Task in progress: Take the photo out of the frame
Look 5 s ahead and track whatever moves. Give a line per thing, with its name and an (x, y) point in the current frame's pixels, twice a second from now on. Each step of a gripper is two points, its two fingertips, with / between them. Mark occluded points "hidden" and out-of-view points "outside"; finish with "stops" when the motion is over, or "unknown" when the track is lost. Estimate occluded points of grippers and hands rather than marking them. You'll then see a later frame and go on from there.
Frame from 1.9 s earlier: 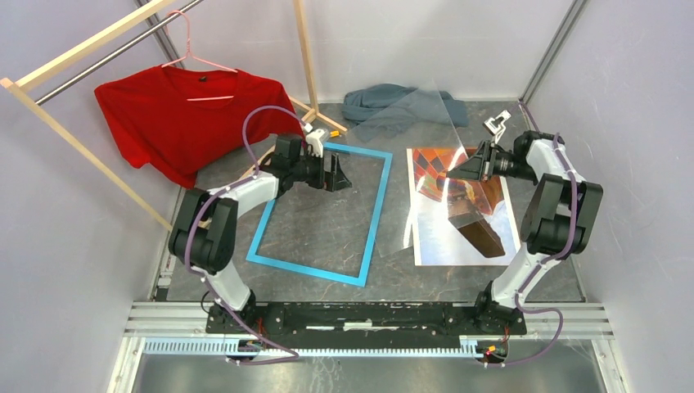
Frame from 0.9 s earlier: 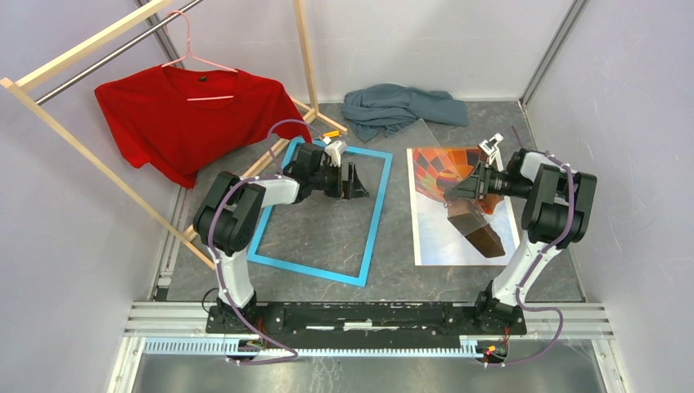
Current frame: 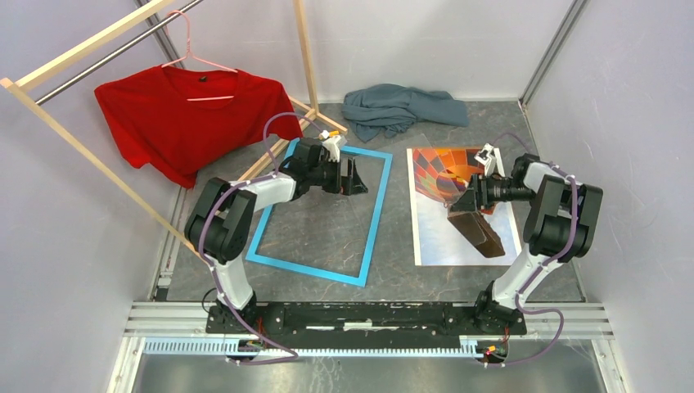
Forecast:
clear glass pane: (401, 201) (393, 204) (384, 206) (375, 207) (371, 208) (367, 209) (362, 210) (360, 210) (359, 211) (358, 211) (353, 211)
robot's left gripper: (348, 187)/(367, 190) (340, 187)/(360, 192) (325, 186)/(346, 191) (318, 192)/(339, 198) (317, 199)/(338, 204) (316, 196)/(335, 200) (311, 190)/(330, 194) (305, 194)/(325, 196) (308, 194)/(327, 195) (313, 193)/(330, 193) (307, 195)/(324, 194)
robot's right gripper: (450, 208)/(457, 206) (443, 218)/(452, 214) (434, 227)/(443, 220) (423, 235)/(431, 225) (420, 237)/(428, 226) (416, 241)/(423, 229) (410, 244)/(417, 230) (409, 244)/(416, 230) stops

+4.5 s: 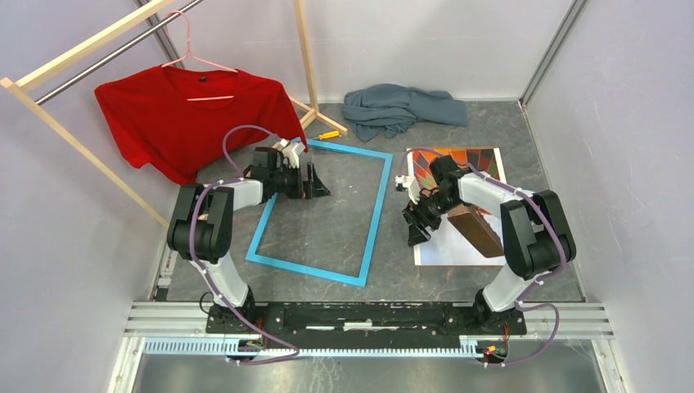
clear glass pane: (358, 211) (352, 211) (348, 211) (344, 211) (340, 211) (333, 211) (327, 211) (323, 211) stops
robot's left gripper: (313, 193)/(330, 193) (307, 195)/(324, 194) (304, 195)/(320, 193) (301, 192)/(317, 189) (298, 191)/(314, 188) (292, 187)/(308, 183) (285, 185)/(301, 180) (280, 184)/(297, 179) (277, 181)/(295, 176) (296, 171)/(314, 173) (355, 164)/(374, 178)
robot's right gripper: (408, 244)/(415, 230) (404, 242)/(410, 228) (398, 243)/(404, 229) (396, 242)/(402, 228) (392, 240)/(397, 225) (386, 239)/(392, 224) (378, 236)/(383, 220) (376, 234)/(381, 218) (382, 229)/(390, 207) (425, 207)/(440, 188) (476, 215)/(498, 203)

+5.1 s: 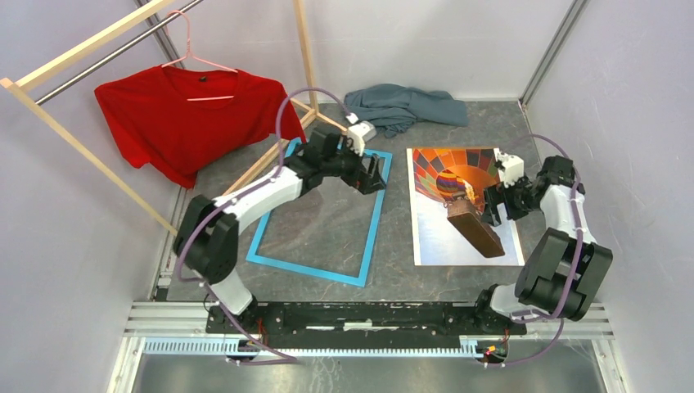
robot's left gripper: (367, 171)/(386, 186) (408, 206)/(428, 216) (414, 230)/(434, 241) (412, 230)/(431, 242) (409, 236)/(428, 248) (415, 242)/(432, 251) (412, 241)/(428, 247) stops
robot's right gripper: (481, 218)/(505, 208) (486, 217)/(511, 208) (486, 219)/(511, 212) (493, 221)/(519, 218) (496, 221)/(523, 217) (498, 222)/(526, 219) (501, 224)/(528, 223) (496, 229)/(521, 228) (495, 232)/(520, 230) (494, 231)/(518, 230) (490, 231)/(513, 229)

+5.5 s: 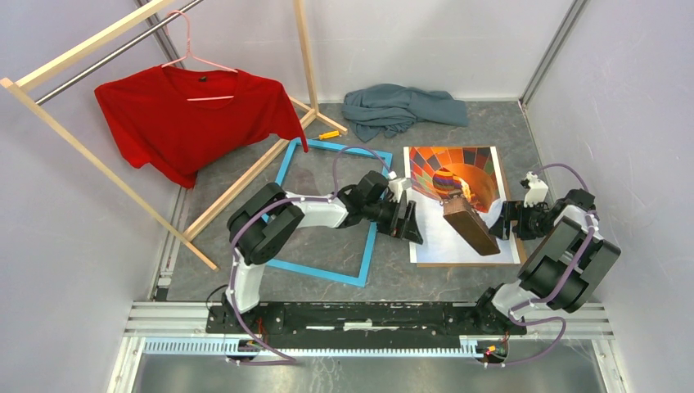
robot's left gripper: (403, 236)/(421, 240) (406, 235)/(425, 233) (407, 235)/(425, 232) (408, 235)/(426, 231) (409, 237)/(426, 231) (408, 234)/(424, 227) (408, 231)/(424, 224) (411, 229)/(424, 223) (415, 226)/(419, 224) (416, 225)/(416, 225) (414, 218)/(414, 218)

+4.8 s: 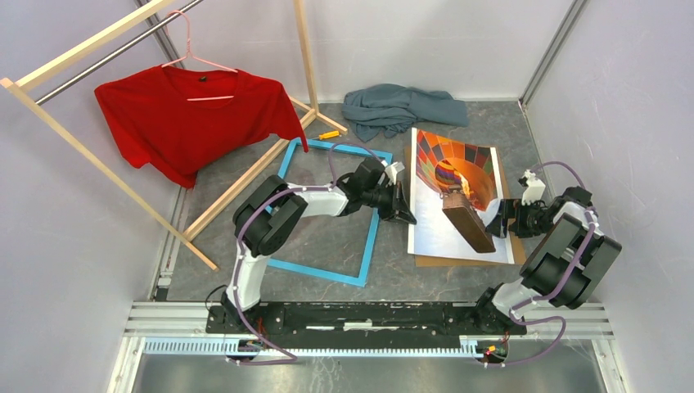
hot-air balloon photo: (457, 199) (438, 182) (422, 190) (411, 195) (402, 200) (393, 204) stops
robot's left gripper: (415, 221)/(415, 221) (404, 207)/(404, 207) (383, 213)/(383, 213) (364, 216)/(364, 216) (357, 223)/(357, 223) (350, 226)/(353, 226) (337, 224)/(352, 225) (314, 201)/(336, 211) (266, 177)/(297, 190) (239, 184)/(273, 191) (239, 187)/(272, 194)
robot's right gripper: (486, 229)/(508, 227) (489, 229)/(512, 228) (489, 229)/(512, 228) (489, 229)/(512, 228) (489, 229)/(512, 228) (489, 229)/(512, 228) (489, 229)/(512, 228) (496, 222)/(523, 217) (484, 218)/(513, 202) (463, 208)/(490, 191) (440, 213)/(465, 187)

